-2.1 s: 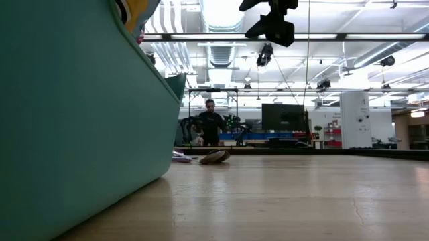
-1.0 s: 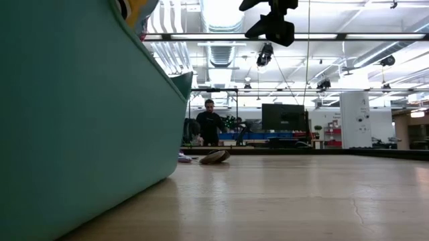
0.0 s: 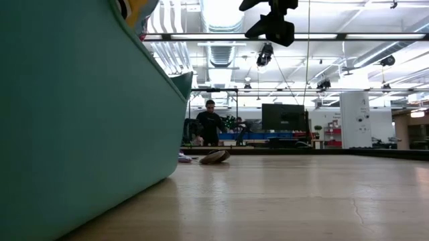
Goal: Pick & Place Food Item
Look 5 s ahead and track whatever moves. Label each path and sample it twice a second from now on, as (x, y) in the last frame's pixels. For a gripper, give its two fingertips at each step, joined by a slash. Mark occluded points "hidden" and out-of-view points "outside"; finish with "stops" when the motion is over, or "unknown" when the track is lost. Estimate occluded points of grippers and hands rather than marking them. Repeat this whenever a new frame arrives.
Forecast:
robot's left gripper: outside outside (25, 14)/outside (112, 54)/(124, 37) (135, 88)/(143, 80) (159, 103)/(164, 97) (157, 132)/(163, 130) (160, 128)/(167, 124) (164, 122)/(172, 117) (159, 125)/(168, 120) (151, 127)/(161, 122)

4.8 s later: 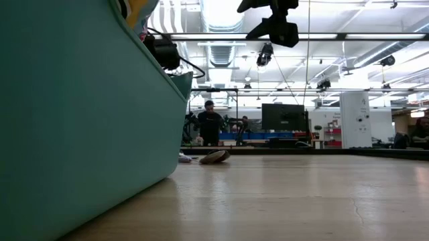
robot's left gripper: (155, 126)/(163, 122) (150, 129)/(159, 124) (133, 133)/(153, 127) (134, 146)/(158, 141) (143, 149)/(167, 145) (141, 150)/(162, 148) (141, 150)/(158, 149) (146, 150)/(163, 148) (147, 151)/(165, 149) (144, 147)/(162, 145) (143, 141)/(161, 139)

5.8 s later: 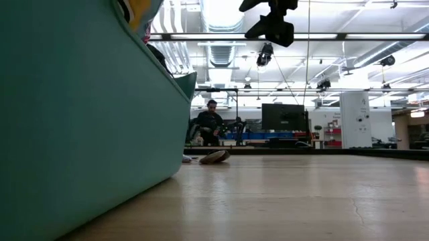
robot's left gripper: (140, 135)/(159, 131) (153, 126)/(169, 125) (145, 134)/(163, 134) (149, 143)/(166, 141) (147, 145)/(164, 143) (145, 153)/(162, 152) (148, 154)/(160, 154) (156, 154)/(157, 154) (158, 144)/(159, 144) (161, 107)/(162, 106) (139, 70)/(140, 69)
robot's right gripper: (242, 11)/(246, 35) (242, 12)/(246, 36) (239, 19)/(246, 40) (238, 25)/(245, 44) (238, 26)/(245, 44) (238, 29)/(246, 46) (240, 31)/(248, 48) (240, 31)/(248, 48) (240, 31)/(247, 48) (239, 29)/(247, 47) (237, 14)/(243, 36)

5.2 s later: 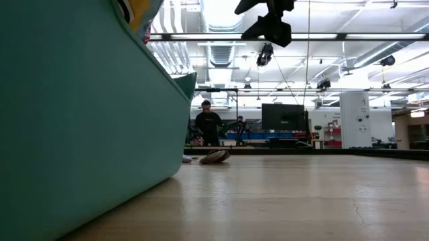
robot's left gripper: (123, 62)/(124, 62) (57, 41)/(59, 41) outside outside outside outside outside outside/(9, 53) (68, 53)/(84, 35) (140, 58)/(146, 43) (155, 86)/(161, 79)

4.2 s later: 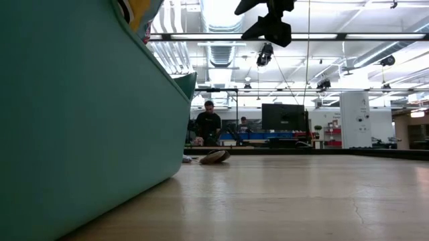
robot's left gripper: (106, 51)/(117, 33) (146, 70)/(153, 59) (162, 99)/(166, 95) (162, 126)/(167, 125) (163, 135)/(167, 135) (153, 132)/(156, 130) (162, 127)/(174, 127) (157, 127)/(167, 133) (159, 136)/(167, 142) (157, 142)/(165, 148) (157, 147)/(165, 153)

